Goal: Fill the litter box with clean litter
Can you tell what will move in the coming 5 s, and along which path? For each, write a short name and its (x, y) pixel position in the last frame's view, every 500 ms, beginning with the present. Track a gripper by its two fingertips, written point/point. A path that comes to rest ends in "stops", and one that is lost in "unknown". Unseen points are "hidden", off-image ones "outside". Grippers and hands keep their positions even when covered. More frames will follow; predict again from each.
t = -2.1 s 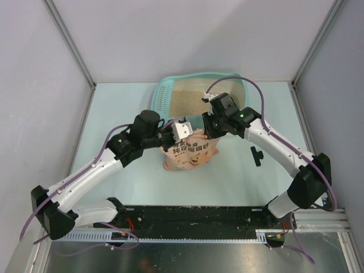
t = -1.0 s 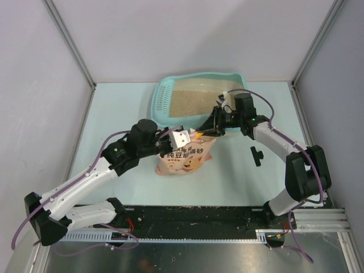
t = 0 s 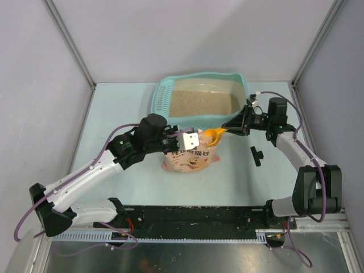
yellow plastic scoop: (220, 131) (221, 131) (226, 128) (225, 125) (226, 125) (228, 122) (234, 121) (235, 107) (237, 90) (218, 84) (206, 88)
robot's right gripper: (221, 126)/(222, 128) (224, 127)/(225, 129) (232, 122)/(232, 125) (231, 119)/(232, 121) (233, 118)/(234, 121) (235, 115)/(236, 117) (243, 114)/(244, 117) (245, 101)/(245, 104) (245, 85)/(245, 88) (233, 71)/(235, 73) (198, 86)/(200, 87)

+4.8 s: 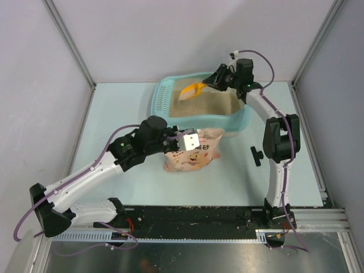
yellow plastic scoop: (199, 87) (222, 91) (213, 95) (228, 101) (223, 120) (212, 133) (205, 142) hidden hidden (216, 134) (225, 133)
robot's left gripper: (182, 136)/(182, 136) (180, 137)/(180, 137) (180, 137)/(180, 137) (179, 135)/(179, 135) (179, 134)/(179, 134) (181, 137)/(181, 137) (185, 140)/(185, 140) (191, 142)/(191, 142) (191, 138)/(191, 138) (188, 138)/(188, 138) (188, 141)/(188, 141)
robot's right gripper: (205, 82)/(207, 83) (216, 96)/(218, 97) (214, 90)/(217, 89) (232, 96)/(235, 93) (227, 116)/(229, 114) (210, 124)/(213, 122) (210, 140)/(213, 138) (205, 145)/(209, 144) (199, 142)/(201, 143) (215, 130)/(216, 132) (230, 128)/(230, 130)

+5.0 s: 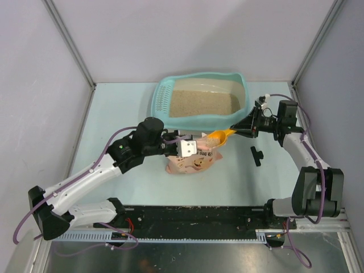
yellow plastic scoop: (226, 133) (222, 134) (223, 130) (227, 129) (229, 128) (232, 127) (233, 126) (234, 124) (236, 120) (238, 112) (242, 101)
robot's right gripper: (231, 128)/(231, 130) (224, 130)/(224, 132) (226, 125)/(226, 127) (233, 123)/(233, 125) (234, 123)/(235, 125) (237, 121)/(238, 124) (242, 119)/(242, 122) (243, 119)/(243, 121) (245, 113)/(245, 116) (247, 106)/(247, 109) (251, 96)/(251, 99)

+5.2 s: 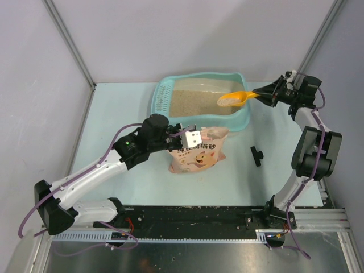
yellow plastic scoop: (244, 96) (246, 85) (237, 83) (233, 82) (255, 101) (293, 127) (282, 140) (280, 150) (280, 158) stops
robot's left gripper: (189, 135)/(189, 135) (188, 134)/(188, 134) (186, 135)/(186, 135) (185, 139)/(185, 139) (186, 140)/(186, 140) (187, 141)/(187, 141) (187, 141)/(187, 141) (188, 142)/(188, 142) (187, 142)/(187, 142) (186, 143)/(186, 143) (188, 140)/(188, 140)
robot's right gripper: (253, 91)/(253, 94) (258, 80)/(259, 83) (235, 78)/(237, 81) (241, 76)/(244, 78) (265, 81)/(269, 80) (293, 130)/(297, 133) (285, 135)/(287, 138) (282, 147)/(286, 158) (278, 153)/(284, 171) (233, 125)/(246, 121) (216, 138)/(229, 132)

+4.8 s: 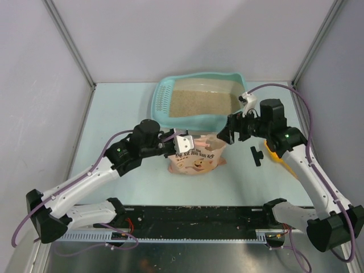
pink cat litter bag: (197, 154) (198, 152) (203, 155) (203, 155) (202, 155) (201, 155) (201, 151) (199, 149) stops
robot's left gripper: (187, 141)/(187, 141) (190, 138)/(190, 138) (193, 142)/(193, 142) (193, 142)/(193, 142) (193, 141)/(193, 141) (192, 141)/(192, 141) (193, 130)/(195, 138) (185, 86)/(191, 95) (205, 113)/(205, 113) (219, 125)/(219, 125) (218, 134)/(218, 134)
robot's right gripper: (218, 135)/(231, 129) (223, 136)/(223, 136) (240, 130)/(249, 125) (229, 162)/(235, 149) (220, 158)/(226, 145) (217, 158)/(221, 147) (216, 151)/(217, 147) (216, 147)/(217, 145) (217, 142)/(219, 139) (220, 141)/(222, 138) (219, 141)/(226, 133)

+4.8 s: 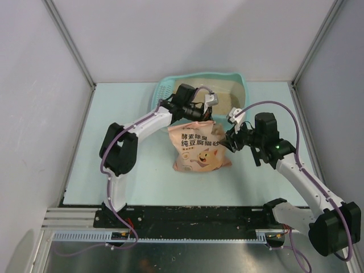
robot's left gripper: (218, 132)/(218, 132) (217, 134)/(217, 134) (218, 135)/(218, 135) (218, 135)/(218, 135) (218, 136)/(218, 136) (194, 115)/(196, 120) (162, 133)/(168, 143) (182, 139)/(184, 151) (178, 136)/(178, 136) (182, 136)/(183, 139) (185, 134)/(185, 134)
robot's right gripper: (220, 142)/(225, 135) (219, 139)/(225, 131) (214, 140)/(218, 133) (214, 138)/(217, 129) (211, 139)/(212, 135) (211, 136)/(212, 135) (212, 138)/(212, 138) (213, 140)/(213, 140) (217, 140)/(217, 140) (217, 138)/(219, 135) (216, 139)/(218, 137)

